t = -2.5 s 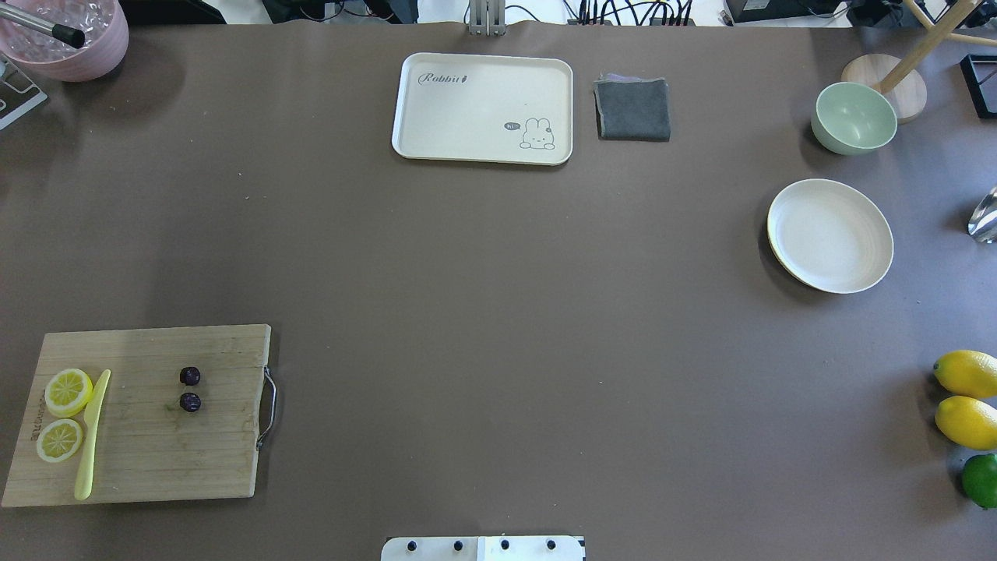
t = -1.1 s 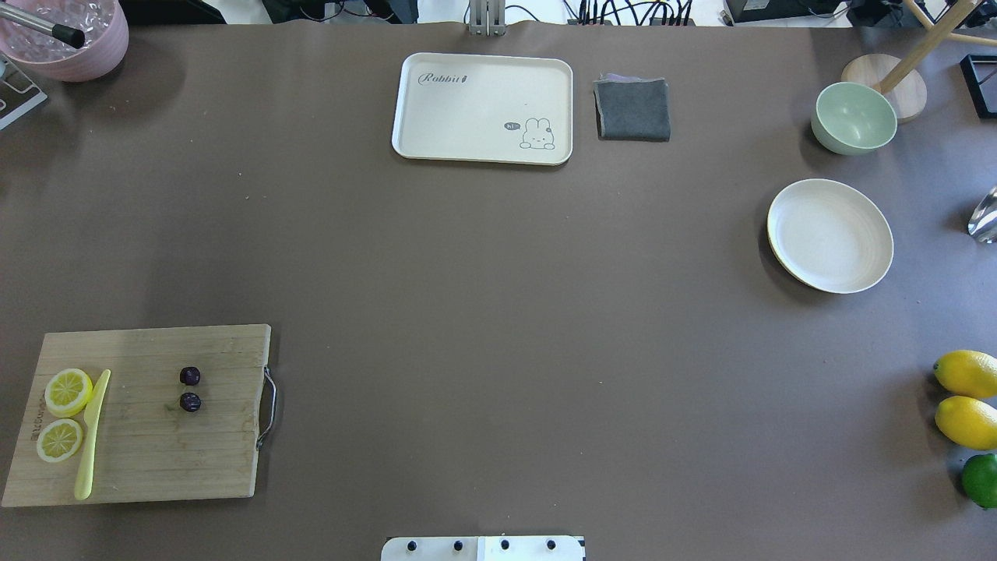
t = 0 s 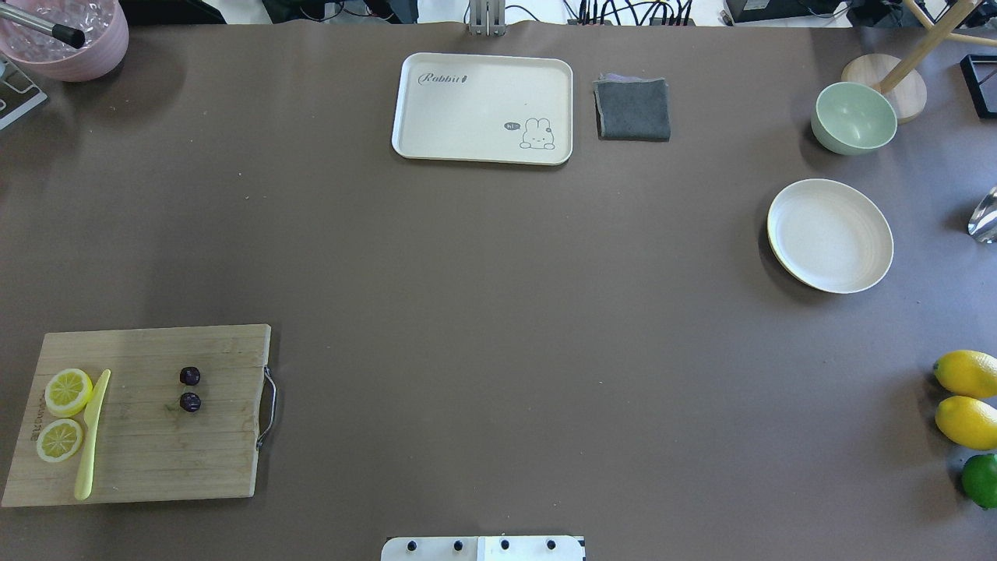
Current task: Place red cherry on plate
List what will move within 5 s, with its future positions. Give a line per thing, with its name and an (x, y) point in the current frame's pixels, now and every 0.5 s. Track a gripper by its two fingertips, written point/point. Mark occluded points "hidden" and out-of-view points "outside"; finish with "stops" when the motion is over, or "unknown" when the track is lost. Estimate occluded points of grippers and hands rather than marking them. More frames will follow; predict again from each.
round white plate: (830, 235) (830, 235) (830, 235) (830, 235) (830, 235) (830, 235) (833, 250) (789, 235) (689, 244) (555, 307) (507, 343)
robot's left gripper: outside outside outside outside outside outside outside outside outside (59, 326)/(117, 319) (133, 363)/(185, 357)
robot's right gripper: outside outside outside (926, 225)/(967, 228) (885, 241)/(919, 241) (872, 248)/(901, 247) (881, 248)/(884, 248) (852, 228)/(855, 228) (743, 254)/(746, 255) (616, 316)/(619, 317) (566, 354)/(568, 355)

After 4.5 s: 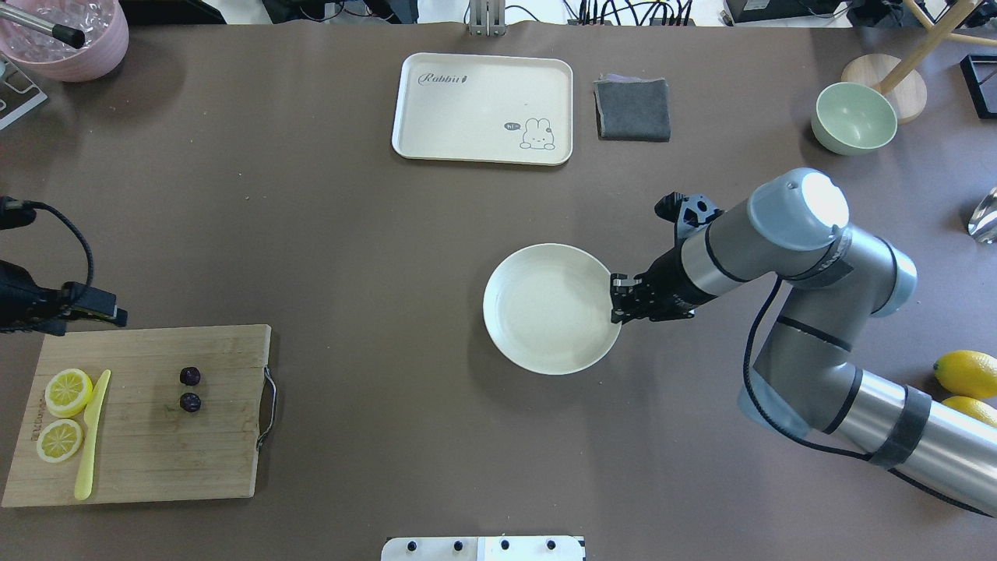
round white plate: (551, 309) (507, 343) (492, 360) (490, 365) stops
pair of dark red cherries: (189, 390) (189, 390) (189, 390) (189, 390) (189, 390) (206, 383) (257, 364) (334, 359) (447, 370) (473, 375) (476, 378)
robot's left gripper: (62, 327)/(120, 320) (134, 363)/(186, 358) (157, 379)/(201, 376) (168, 377)/(208, 374) (177, 376)/(198, 375) (184, 375)/(191, 374) (216, 361)/(224, 360) (343, 328)/(351, 325) (450, 353)/(458, 351) (468, 367)/(477, 365) (452, 362)/(485, 352)
robot's right gripper: (615, 318)/(617, 318) (565, 355)/(568, 356) (554, 369)/(557, 370) (552, 375)/(555, 375) (550, 378)/(553, 379) (530, 367)/(565, 376) (570, 316)/(622, 334) (685, 263)/(735, 276) (790, 259)/(840, 265) (826, 264)/(877, 268) (832, 262)/(883, 266)

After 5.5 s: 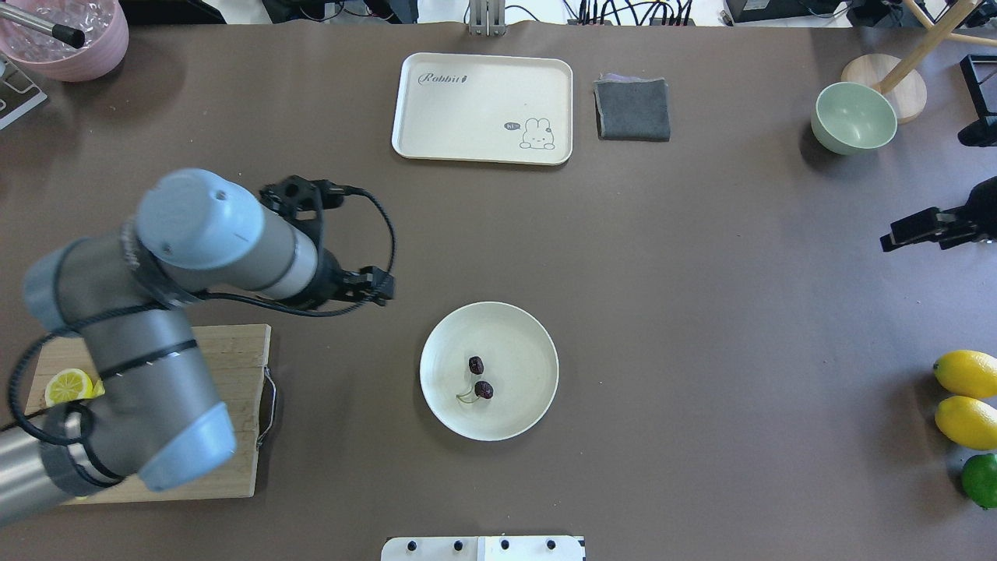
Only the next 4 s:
robot's left gripper: (317, 301)/(378, 298) (59, 220)/(119, 241) outside outside outside outside stops
robot's right gripper: (884, 246)/(938, 243) (993, 232)/outside outside outside outside stops

